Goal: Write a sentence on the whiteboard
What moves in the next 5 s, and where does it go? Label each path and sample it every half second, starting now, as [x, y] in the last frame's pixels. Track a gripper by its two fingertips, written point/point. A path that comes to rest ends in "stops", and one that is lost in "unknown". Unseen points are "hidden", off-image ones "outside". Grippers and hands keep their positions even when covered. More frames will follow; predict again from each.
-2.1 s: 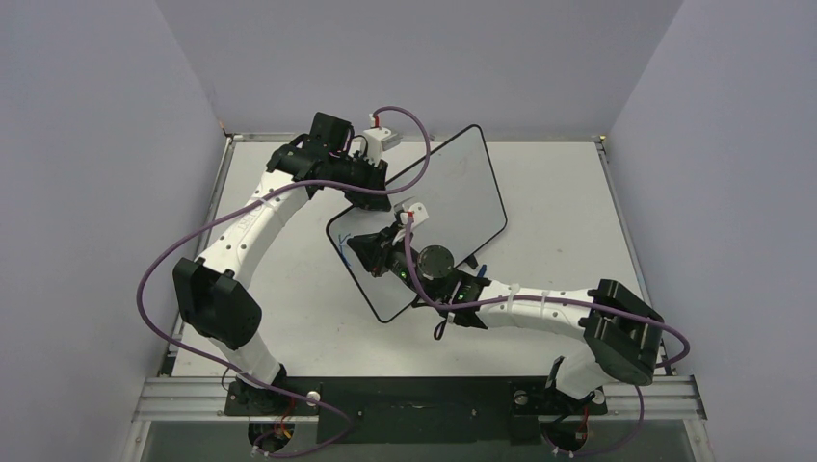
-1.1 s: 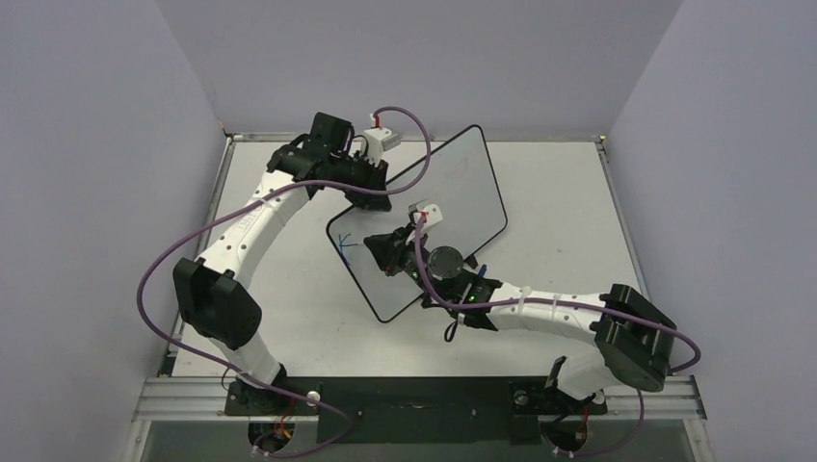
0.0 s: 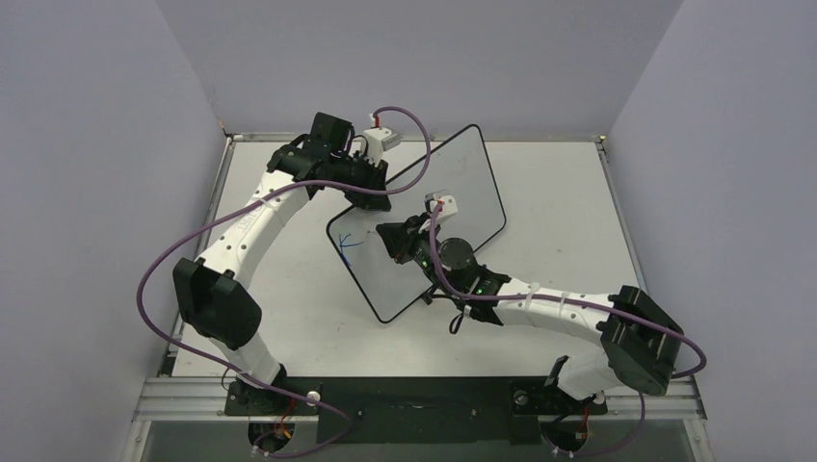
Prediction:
blue marker pen: [384, 231] [387, 225] [383, 223] [384, 233] [394, 237] [399, 229] [396, 222] [397, 214] [395, 220] [397, 231] [412, 225]
robot's right gripper: [380, 225]/[383, 224] [383, 217]/[386, 216] [376, 215]/[379, 214] [377, 231]/[380, 230] [390, 235]/[393, 234] [394, 221]/[397, 220] [388, 218]/[391, 217] [392, 208]/[395, 207] [383, 209]/[386, 209] [391, 226]/[393, 226] [407, 220]/[410, 219]

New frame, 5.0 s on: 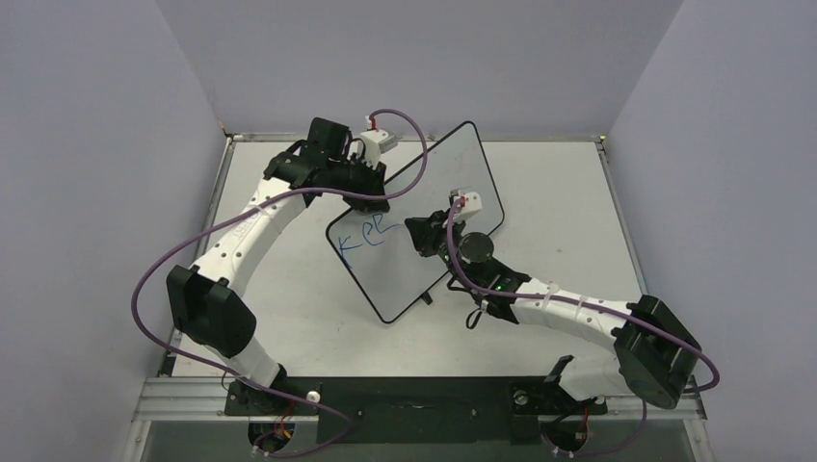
blue marker pen: [414, 225] [415, 207] [409, 202] [409, 208] [420, 232] [416, 225] [407, 208] [412, 198] [415, 197] [416, 202] [414, 209]
robot's right gripper: [407, 220]/[410, 219] [410, 197]/[413, 196] [402, 195]/[405, 194] [402, 201]/[405, 200] [414, 232]/[417, 231] [409, 206]/[411, 206] [399, 201]/[402, 200] [406, 191]/[409, 191] [408, 191]/[411, 190] [412, 199]/[415, 198] [402, 208]/[405, 208]

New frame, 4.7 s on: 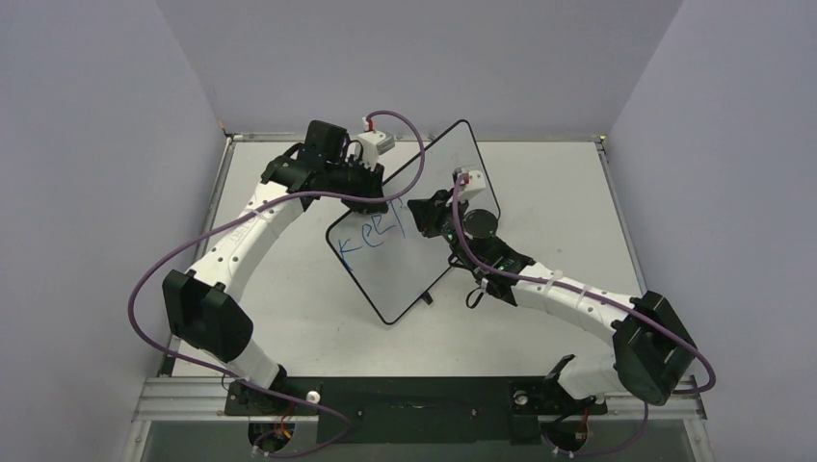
blue marker pen: [417, 205] [411, 213] [431, 212] [441, 212] [450, 213] [444, 213] [438, 212] [432, 206] [436, 192] [437, 188] [432, 183]
robot's right gripper: [410, 202]/[412, 201] [404, 210]/[406, 209] [425, 206]/[428, 205] [444, 204]/[447, 204] [446, 206]/[449, 205] [441, 207]/[444, 206] [433, 207]/[435, 206] [423, 200]/[426, 199] [431, 187]/[434, 186] [433, 182]/[436, 181] [427, 173]/[430, 172]

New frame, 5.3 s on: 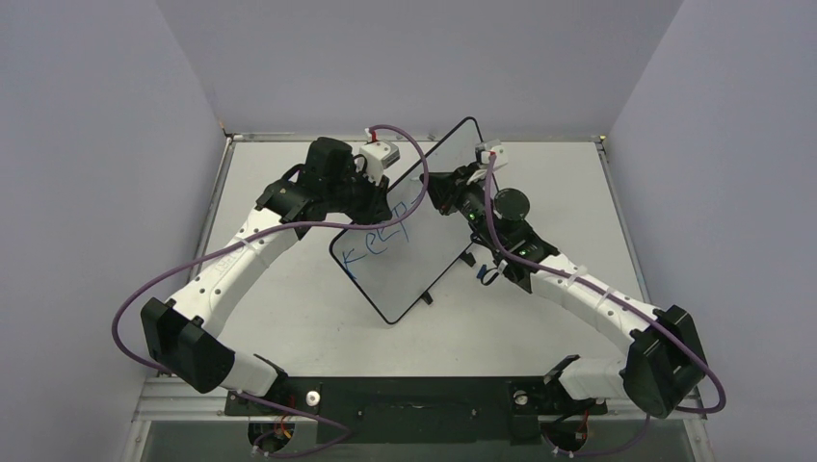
blue marker pen: [429, 180] [431, 192] [434, 204] [435, 199] [439, 185] [436, 173] [435, 184] [437, 198] [437, 195] [437, 187] [438, 181]
robot's right gripper: [423, 175]/[426, 174] [422, 184]/[425, 183] [428, 204]/[431, 203] [430, 203]/[433, 202] [434, 182]/[437, 181] [430, 166]/[433, 165] [427, 171]/[430, 170] [431, 195]/[434, 194] [431, 196]/[434, 196] [429, 177]/[432, 177] [434, 175]/[437, 175]

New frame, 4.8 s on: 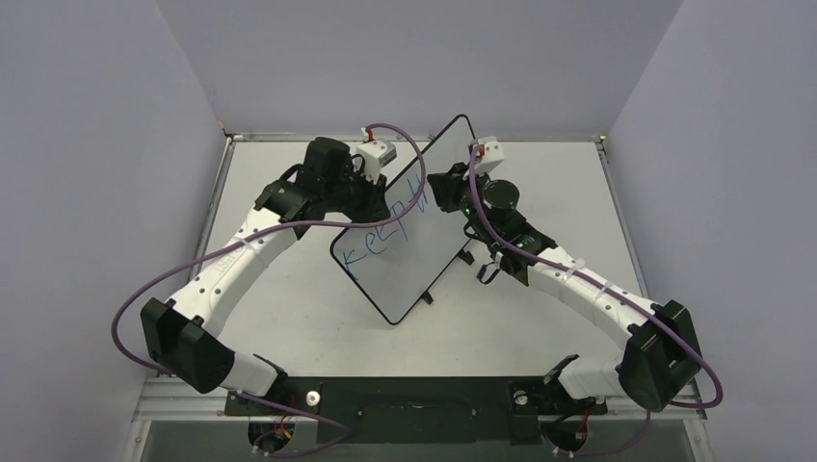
blue marker pen: [437, 181] [440, 181] [443, 188] [446, 187] [449, 186] [448, 184] [454, 174] [452, 170] [449, 176] [452, 179] [460, 174]
robot's right gripper: [430, 176]/[433, 175] [435, 177]/[438, 176] [436, 185]/[439, 184] [438, 189]/[442, 189] [443, 182]/[446, 182] [444, 179]/[447, 179] [450, 169]/[453, 169] [444, 165]/[448, 165] [441, 171]/[444, 171] [442, 180]/[445, 180] [452, 173]/[455, 173]

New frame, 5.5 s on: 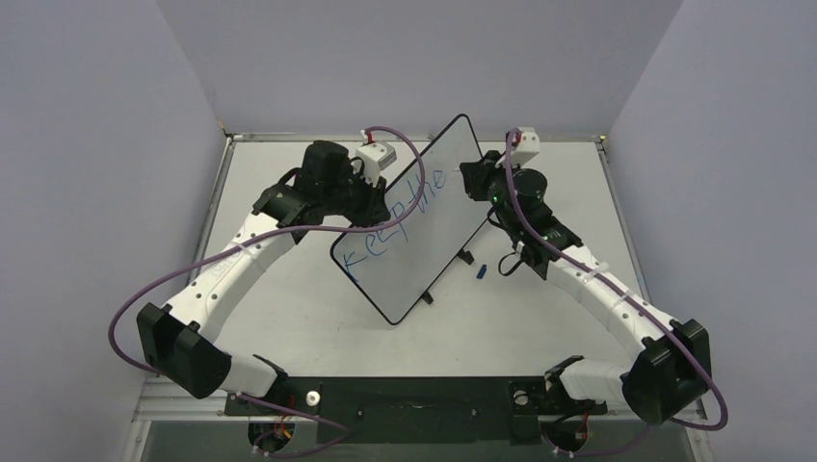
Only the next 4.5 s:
blue marker pen: [468, 170] [475, 179] [482, 188] [484, 202] [468, 222] [450, 252] [434, 272] [425, 278] [417, 283] [415, 285]
robot's right gripper: [463, 165]/[466, 165] [476, 162]/[479, 162] [479, 176]/[482, 175] [479, 198]/[482, 198] [461, 216]/[464, 216] [443, 248]/[446, 247] [425, 269]/[428, 267] [412, 280]/[414, 278] stops

